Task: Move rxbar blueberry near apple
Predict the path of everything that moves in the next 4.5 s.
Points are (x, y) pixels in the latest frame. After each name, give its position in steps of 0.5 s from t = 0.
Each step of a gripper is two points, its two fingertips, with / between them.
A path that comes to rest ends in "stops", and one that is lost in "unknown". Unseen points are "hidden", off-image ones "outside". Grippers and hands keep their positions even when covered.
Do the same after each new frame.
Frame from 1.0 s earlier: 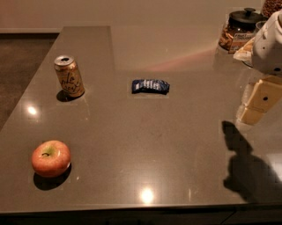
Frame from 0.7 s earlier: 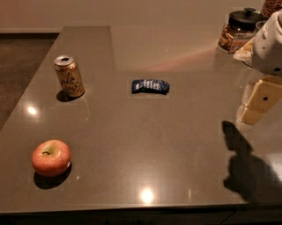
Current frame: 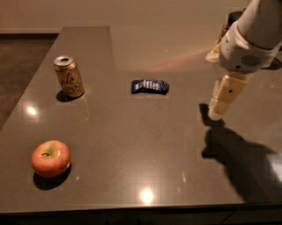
blue rxbar blueberry snack bar: (150, 87) (150, 87) (150, 87) (150, 87) (150, 87) (149, 92) (149, 97) (143, 105) (129, 116) (117, 132)
robot gripper: (215, 117)/(208, 58) (195, 110)/(189, 59) (174, 104)/(172, 61) (162, 100)/(161, 64) (153, 98)/(153, 71) (152, 96)/(151, 78) (151, 95)/(149, 85) (146, 97)/(143, 94) (132, 109)/(129, 105) (120, 124)/(117, 120)

